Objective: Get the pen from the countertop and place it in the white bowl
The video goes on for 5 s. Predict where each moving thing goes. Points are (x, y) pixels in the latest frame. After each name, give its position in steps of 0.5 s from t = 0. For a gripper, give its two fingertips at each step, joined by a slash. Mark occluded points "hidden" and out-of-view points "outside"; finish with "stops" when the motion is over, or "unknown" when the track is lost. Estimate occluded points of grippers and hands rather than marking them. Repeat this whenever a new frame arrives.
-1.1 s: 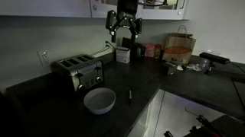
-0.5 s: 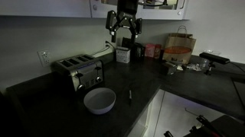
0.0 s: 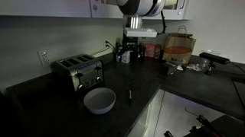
black and white pen: (130, 97) (130, 97) (130, 97) (130, 97) (130, 97) (126, 96) (122, 91) (116, 94) (110, 97) (105, 99) (101, 102)
gripper: (135, 61)/(120, 62) (138, 80)/(125, 80) (140, 90)/(127, 90) (135, 92)/(123, 91) (132, 93)/(124, 93) (128, 93)/(126, 93) (121, 84)/(120, 84) (113, 79)/(111, 79) (102, 89)/(101, 89) (95, 90)/(94, 91) (99, 83)/(93, 86)

